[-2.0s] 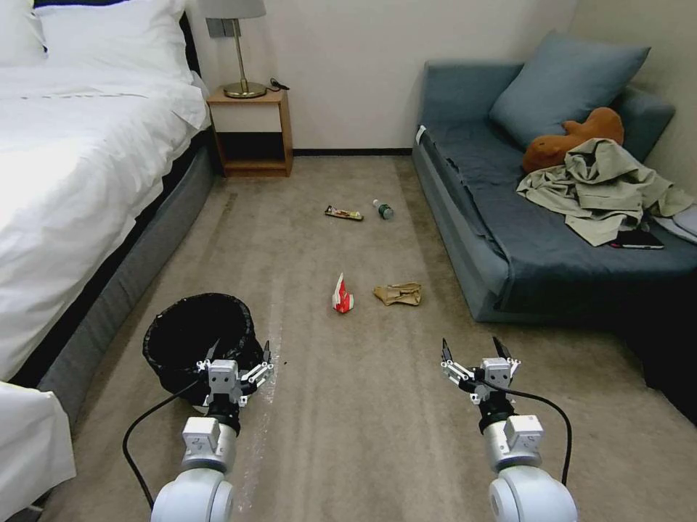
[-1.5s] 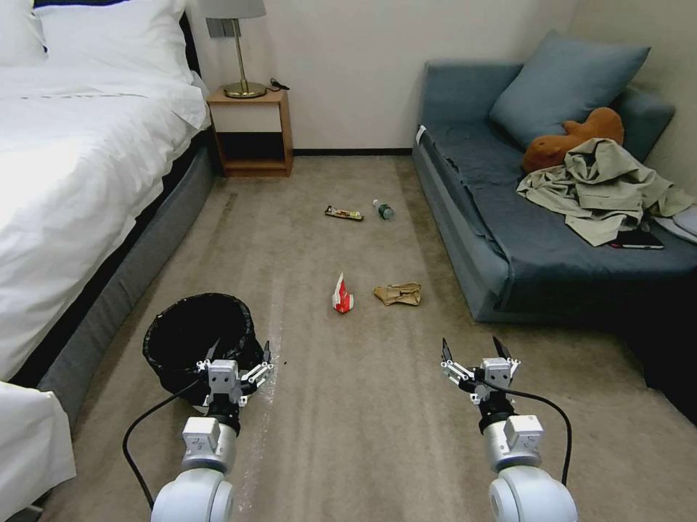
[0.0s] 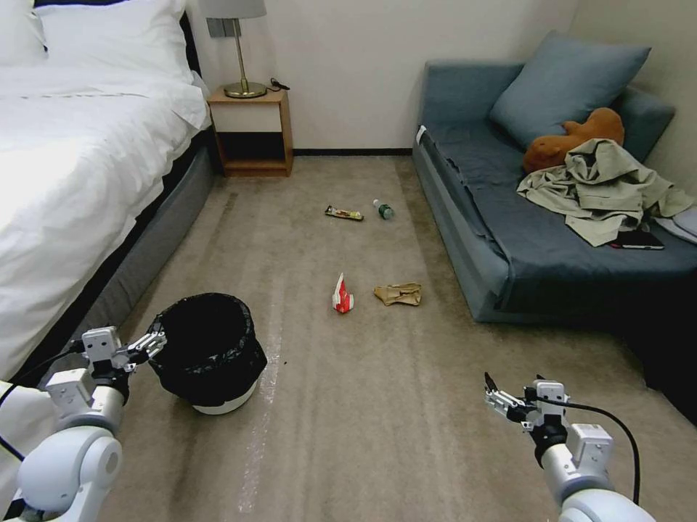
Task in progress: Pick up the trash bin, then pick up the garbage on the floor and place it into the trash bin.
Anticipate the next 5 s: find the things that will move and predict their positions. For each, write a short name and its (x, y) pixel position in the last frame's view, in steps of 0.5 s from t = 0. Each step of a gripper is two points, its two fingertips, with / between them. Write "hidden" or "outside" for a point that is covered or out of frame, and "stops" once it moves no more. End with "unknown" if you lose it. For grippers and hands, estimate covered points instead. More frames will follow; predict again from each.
trash bin with black liner: (205, 352) (205, 352) (205, 352) (205, 352) (203, 352) (211, 353) (209, 354) (196, 355) (192, 366) stops
robot's left gripper: (107, 330)/(161, 321) (96, 330)/(147, 319) (104, 338)/(151, 326) (135, 344)/(177, 334) (145, 347)/(175, 341) (164, 343)/(172, 342) (163, 339)/(165, 338) (149, 332)/(151, 331) (138, 350)/(140, 349) stops
robot's right gripper: (541, 379)/(488, 377) (539, 386)/(486, 382) (536, 392)/(484, 387) (527, 396)/(476, 391) (517, 395)/(467, 391) (512, 396)/(464, 391) (507, 395)/(459, 390) (505, 391)/(456, 386) (501, 390)/(453, 386) (495, 392)/(447, 388) (495, 391)/(448, 387)

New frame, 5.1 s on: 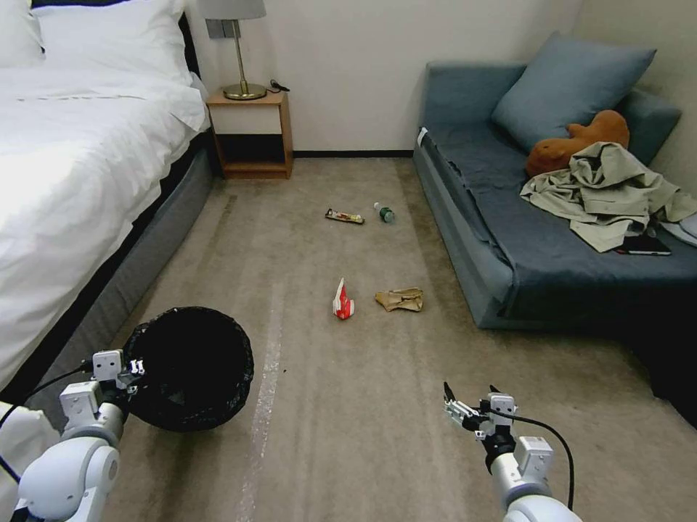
crumpled brown paper bag: (400, 299) (403, 309) (405, 322) (409, 337) (411, 354) (415, 374) (419, 395) (422, 417) (424, 437) (425, 445) (425, 445)
red and white paper wrapper: (343, 301) (344, 311) (343, 324) (344, 341) (344, 358) (345, 378) (345, 401) (344, 424) (344, 446) (344, 454) (344, 454)
robot's right gripper: (493, 390)/(447, 386) (491, 392)/(445, 389) (490, 397)/(444, 394) (490, 397)/(443, 394) (485, 398)/(439, 396) (483, 399)/(438, 397) (479, 404)/(435, 402) (472, 417)/(428, 418) (462, 419)/(420, 424) (477, 419)/(441, 435) (457, 411)/(430, 438)

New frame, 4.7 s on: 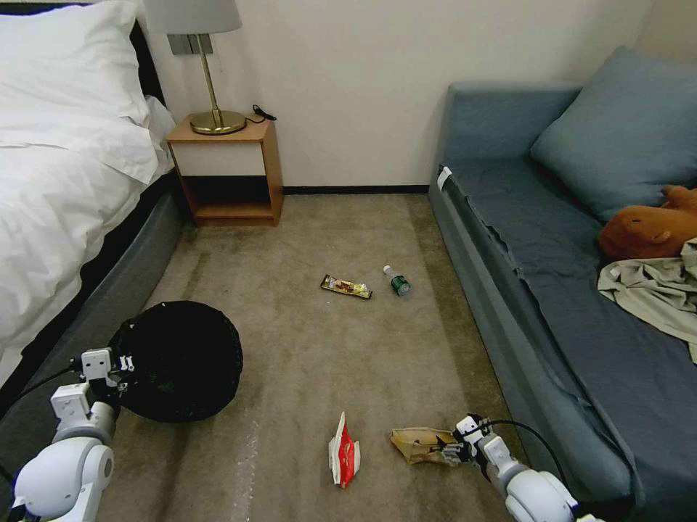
trash bin with black liner: (176, 361) (179, 363) (176, 369) (175, 371) (174, 371) (178, 369) (191, 370) (203, 371) (219, 368) (225, 361) (231, 355)
crumpled brown paper bag: (425, 445) (425, 445) (424, 445) (424, 445) (422, 445) (414, 426) (402, 386) (389, 346) (335, 316) (274, 326) (212, 336)
robot's left gripper: (125, 346)/(127, 346) (127, 348)/(129, 348) (125, 355)/(127, 355) (124, 360)/(125, 360) (120, 357)/(122, 357) (119, 356)/(121, 355) (120, 356)/(121, 356) (144, 355)/(146, 355) (174, 353)/(176, 352) (184, 342)/(186, 342) (180, 341)/(182, 341)
robot's right gripper: (472, 416)/(440, 438) (453, 412)/(426, 440) (439, 417)/(414, 450) (439, 427)/(416, 460) (434, 431)/(419, 452) (426, 439)/(424, 441) (427, 425)/(427, 425) (407, 348)/(407, 348) (337, 302)/(337, 303) (277, 317)/(277, 318) (225, 333)/(223, 335)

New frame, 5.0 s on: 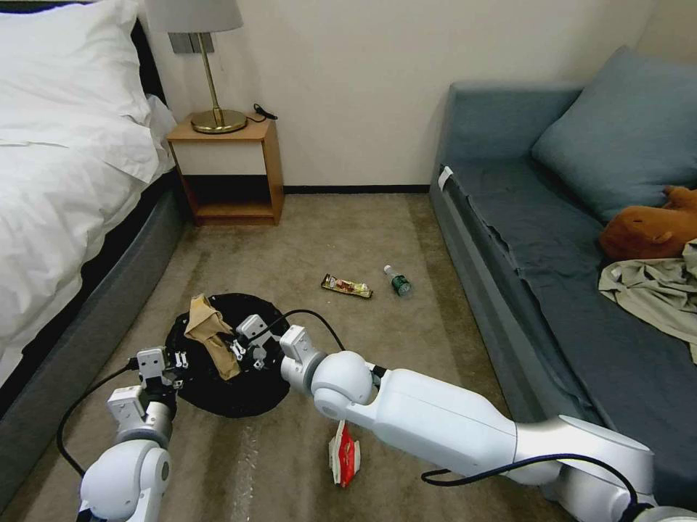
trash bin with black liner: (231, 355) (214, 353) (196, 353) (179, 355) (184, 356) (188, 358) (187, 360) (186, 364) (184, 369) (187, 371) (200, 373)
crumpled brown paper bag: (212, 336) (203, 357) (193, 375) (181, 376) (185, 377) (188, 379) (188, 380) (187, 385) (186, 390) (189, 392) (199, 393)
red and white paper wrapper: (344, 454) (344, 454) (344, 454) (344, 454) (344, 454) (344, 454) (344, 454) (344, 454) (350, 451) (366, 401) (342, 340)
robot's left gripper: (180, 341)/(182, 341) (172, 341)/(173, 341) (145, 342)/(146, 341) (125, 346)/(127, 346) (128, 346)/(130, 346) (131, 348)/(133, 347) (130, 349)/(132, 349) (129, 353)/(131, 353) (128, 360)/(130, 360) (133, 362)/(135, 361) (143, 362)/(144, 362)
robot's right gripper: (225, 333)/(223, 335) (240, 337)/(220, 357) (309, 325)/(276, 355) (370, 362)/(341, 390) (343, 401)/(312, 429) (343, 413)/(312, 440) (354, 417)/(323, 443) (350, 423)/(328, 442) (345, 433)/(343, 435) (367, 397)/(367, 397) (349, 297)/(349, 297)

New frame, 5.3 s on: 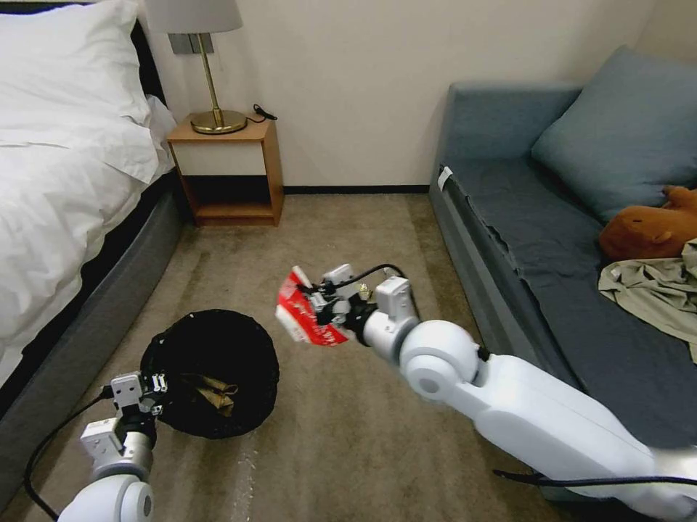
trash bin with black liner: (210, 374) (222, 370) (219, 370) (211, 371) (191, 369) (184, 365) (180, 364) stops
crumpled brown paper bag: (208, 393) (223, 386) (217, 387) (206, 388) (188, 389) (183, 384) (179, 383) stops
red and white paper wrapper: (309, 310) (228, 335) (236, 355) (237, 372) (219, 368) (214, 364) (209, 363) stops
robot's left gripper: (159, 362)/(160, 361) (172, 358)/(174, 358) (171, 360)/(173, 360) (158, 362)/(160, 361) (134, 366)/(136, 365) (130, 360)/(132, 360) (121, 360)/(122, 360) stops
robot's right gripper: (297, 289)/(297, 289) (214, 314)/(214, 314) (230, 328)/(214, 338) (292, 293)/(255, 310) (399, 296)/(362, 303) (418, 329)/(382, 331) (413, 341)/(377, 343) (414, 344)/(378, 346) (410, 345)/(374, 347) stops

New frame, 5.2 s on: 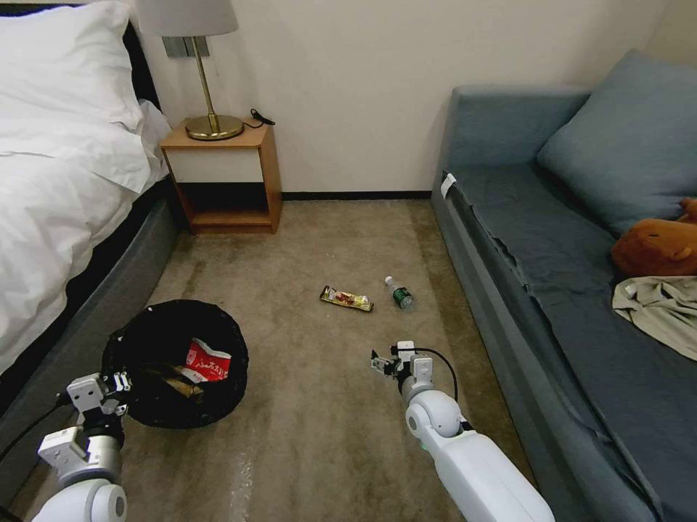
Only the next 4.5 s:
robot's right gripper: (409, 351)/(374, 353) (409, 353)/(374, 355) (409, 355)/(374, 357) (410, 357)/(375, 359) (408, 359)/(374, 362) (408, 360)/(373, 364) (408, 362)/(374, 366) (412, 369)/(378, 374) (415, 372)/(381, 378) (418, 377)/(385, 385)

